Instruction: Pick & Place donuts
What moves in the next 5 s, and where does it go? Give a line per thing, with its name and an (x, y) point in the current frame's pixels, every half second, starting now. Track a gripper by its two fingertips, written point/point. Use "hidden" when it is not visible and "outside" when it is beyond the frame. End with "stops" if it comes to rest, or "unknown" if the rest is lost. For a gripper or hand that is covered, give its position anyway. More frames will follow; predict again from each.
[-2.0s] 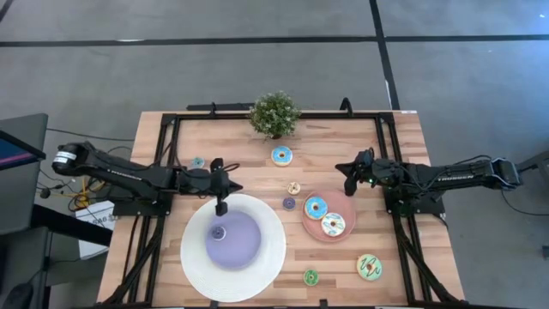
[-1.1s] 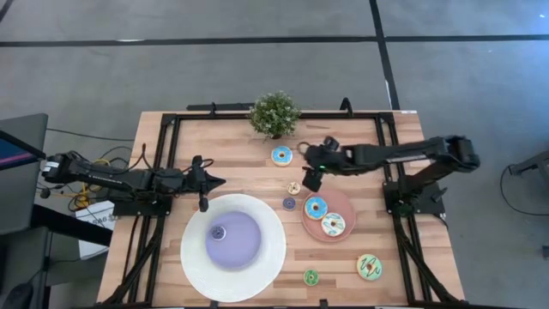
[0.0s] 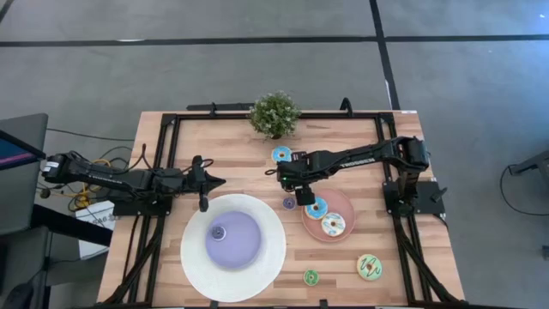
small cream donut: (294, 188) (294, 188) (294, 188) hidden hidden hidden hidden hidden (240, 212) hidden (230, 227)
robot's right gripper: (297, 190)/(295, 175) (297, 190)/(295, 175) (297, 193)/(295, 178) (296, 195)/(294, 181) (295, 196)/(292, 182) (294, 195)/(293, 182) (294, 190)/(294, 181) (253, 203)/(254, 195) (235, 220)/(236, 211) (233, 231)/(234, 219) (234, 230)/(235, 217)

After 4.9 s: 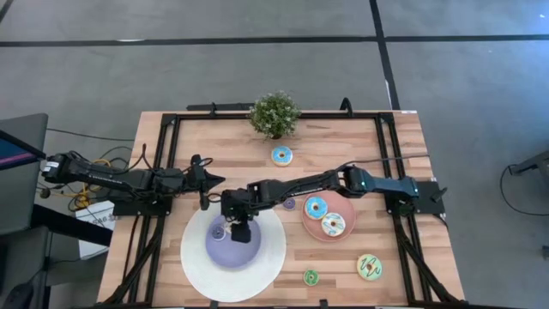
robot's left gripper: (226, 179)/(226, 179) (226, 179)/(226, 179) (226, 180)/(226, 180) (224, 172)/(225, 175) (213, 159)/(221, 170) (200, 152)/(215, 159) (194, 157)/(211, 162) (192, 161)/(207, 166) (190, 166)/(205, 171) (193, 169)/(204, 172) (198, 166)/(208, 170)
robot's right gripper: (233, 231)/(234, 218) (245, 223)/(247, 210) (280, 219)/(282, 208) (312, 194)/(315, 185) (320, 185)/(324, 178) stops

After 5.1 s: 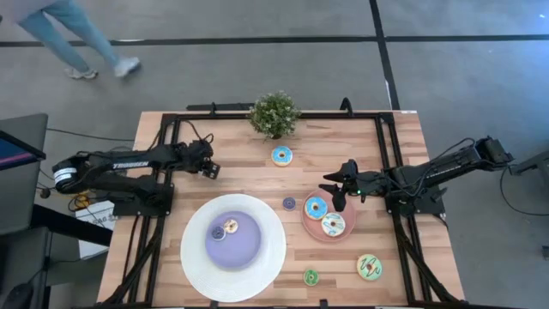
small teal donut: hidden hidden (234, 228) (232, 245) hidden hidden hidden (223, 251) stops
robot's left gripper: (202, 165)/(211, 169) (229, 187)/(235, 194) (238, 230)/(239, 239) (232, 248)/(234, 256) (223, 244)/(226, 252) (221, 245)/(225, 257) (221, 239)/(227, 254) (246, 214)/(249, 230) (244, 186)/(244, 187) (241, 187)/(241, 187) (239, 183)/(239, 183)
robot's right gripper: (320, 185)/(323, 178) (320, 185)/(323, 178) (319, 185)/(323, 178) (320, 190)/(323, 182) (320, 194)/(322, 186) (320, 193)/(322, 186) (320, 193)/(322, 186) (320, 193)/(322, 186) (320, 193)/(322, 186) (320, 193)/(322, 185) (304, 177)/(310, 169)

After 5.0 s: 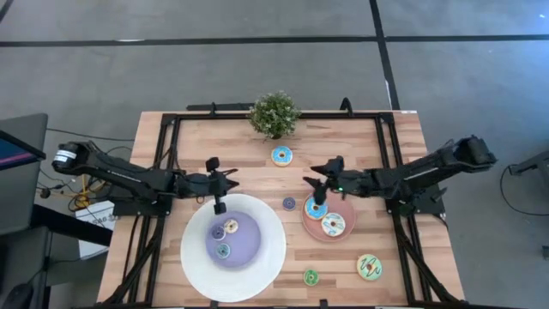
robot's right gripper: (304, 177)/(310, 169) (283, 169)/(295, 159) (278, 163)/(290, 154) (285, 155)/(299, 148) (281, 169)/(293, 159) (284, 175)/(298, 163) (286, 174)/(300, 162) (285, 176)/(299, 164) (282, 172)/(297, 161) (278, 163)/(293, 153) (277, 159)/(292, 150)

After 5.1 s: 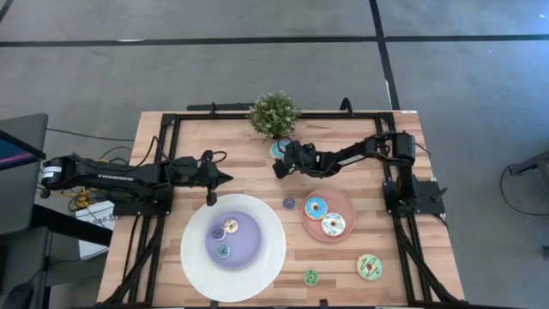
blue frosted donut: (280, 150) (280, 150) (280, 150) (280, 151) (280, 151) (278, 154) (281, 159) (301, 174) (327, 192) (336, 199) (335, 200)
robot's right gripper: (276, 160)/(292, 150) (277, 160)/(289, 152) (278, 160)/(289, 152) (277, 161)/(289, 153) (278, 161)/(288, 154) (279, 161)/(286, 156) (280, 167)/(287, 162) (300, 182)/(307, 176) (332, 205)/(341, 201) stops

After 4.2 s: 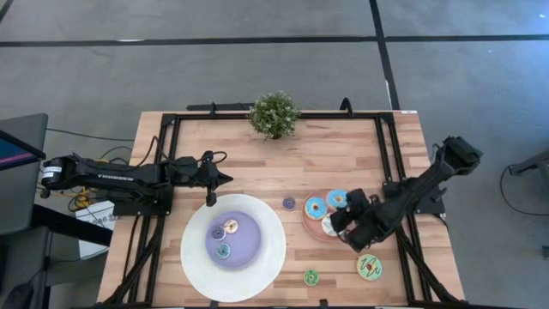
blue frosted donut: (337, 199) (336, 199) (334, 200) (333, 200) (333, 201) (333, 202) (333, 202) (329, 200) (327, 201) stops
pink plate: (329, 215) (328, 215) (327, 215) (326, 215) (325, 215) (325, 215) (325, 215) (322, 215) (319, 216) stops
blue sprinkled donut: (316, 208) (314, 208) (313, 208) (312, 209) (312, 209) (311, 209) (311, 209) (309, 209) (306, 210) stops
robot's right gripper: (338, 208)/(346, 204) (336, 207)/(344, 203) (334, 208)/(341, 204) (332, 210)/(343, 204) (332, 212)/(344, 205) (333, 209)/(345, 202) (335, 212)/(339, 210) (334, 211)/(334, 210) (329, 207)/(329, 207) (327, 208)/(327, 208) (323, 202)/(323, 202)

